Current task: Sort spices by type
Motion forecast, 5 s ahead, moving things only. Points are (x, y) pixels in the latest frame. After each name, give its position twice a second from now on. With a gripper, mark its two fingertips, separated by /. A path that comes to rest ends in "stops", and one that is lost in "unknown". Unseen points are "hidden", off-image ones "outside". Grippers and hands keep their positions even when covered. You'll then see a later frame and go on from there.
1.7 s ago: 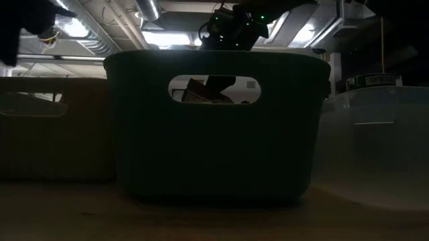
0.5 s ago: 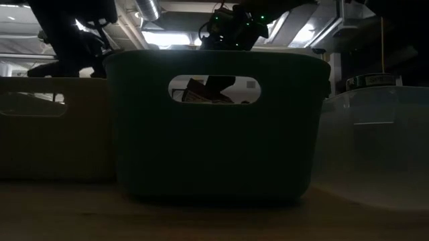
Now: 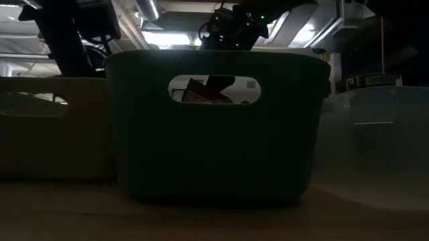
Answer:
left gripper: (82, 124)/(105, 116) (80, 128)/(102, 121) (81, 132)/(100, 126) (87, 126)/(104, 121) (73, 109)/(90, 101) (29, 78)/(46, 62) outside outside outside outside outside

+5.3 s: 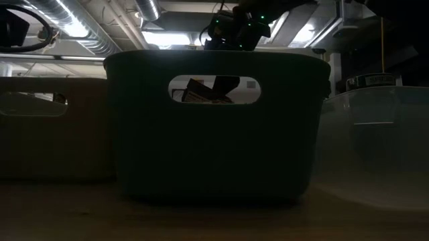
red spice bottle: hidden hidden hidden hidden hidden hidden hidden hidden (190, 71) (173, 37) (160, 19)
left gripper: outside outside outside (59, 48)/(69, 27) (59, 48)/(69, 27) (59, 48)/(69, 27) (59, 48)/(69, 27) (71, 45)/(82, 26) (98, 42)/(111, 27) (115, 40)/(131, 28) (123, 32)/(139, 22)
right gripper: (207, 102)/(221, 100) (205, 114)/(222, 112) (202, 126)/(223, 125) (200, 137)/(224, 137) (200, 149)/(221, 149) (200, 151)/(217, 151) (198, 143)/(215, 143) (194, 121)/(211, 121) (182, 81)/(199, 81) (165, 51)/(181, 49) (155, 39)/(167, 30)

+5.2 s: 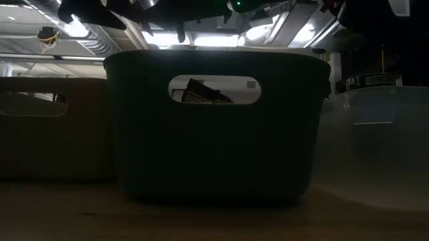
red spice bottle: (156, 13) (149, 10) (147, 7) (151, 3) (158, 0) (160, 0) (160, 0) hidden hidden hidden hidden
left gripper: (125, 29)/(142, 20) (132, 32)/(148, 27) (134, 28)/(146, 26) (125, 18)/(136, 17) (114, 9)/(128, 9) (115, 7)/(130, 6) outside outside outside outside outside
right gripper: (151, 35)/(162, 24) (146, 29)/(158, 20) (144, 24)/(156, 16) (146, 20)/(159, 12) (150, 18)/(164, 9) (151, 17)/(165, 9) (151, 17)/(165, 9) (147, 12)/(168, 6) (143, 8)/(170, 5) (141, 6)/(169, 3) (142, 5)/(169, 3)

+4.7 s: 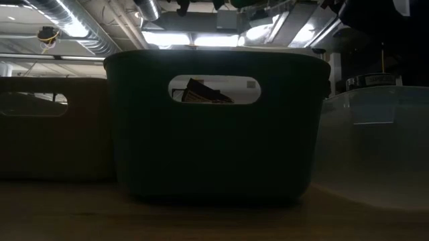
red spice bottle: hidden hidden hidden (196, 3) (185, 22) (183, 70) (186, 88) hidden hidden hidden hidden
left gripper: outside outside outside outside (174, 29)/(193, 20) (172, 78)/(193, 69) (173, 92)/(197, 82) outside outside outside (105, 32)/(101, 20)
right gripper: (141, 5)/(168, 2) (142, 5)/(170, 3) outside outside outside outside outside outside outside outside (301, 58)/(310, 67)

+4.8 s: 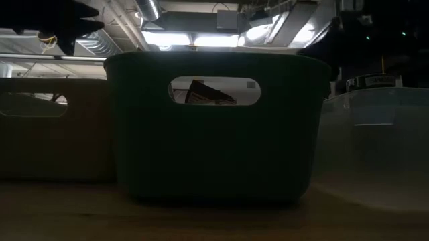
left gripper: (104, 25)/(99, 12) (107, 43)/(105, 32) (109, 57)/(109, 48) stops
right gripper: (295, 54)/(305, 62) (310, 65)/(318, 74) (320, 69)/(328, 80) (324, 55)/(329, 49) (330, 50)/(334, 39) (327, 66)/(332, 70) (326, 75)/(331, 86) stops

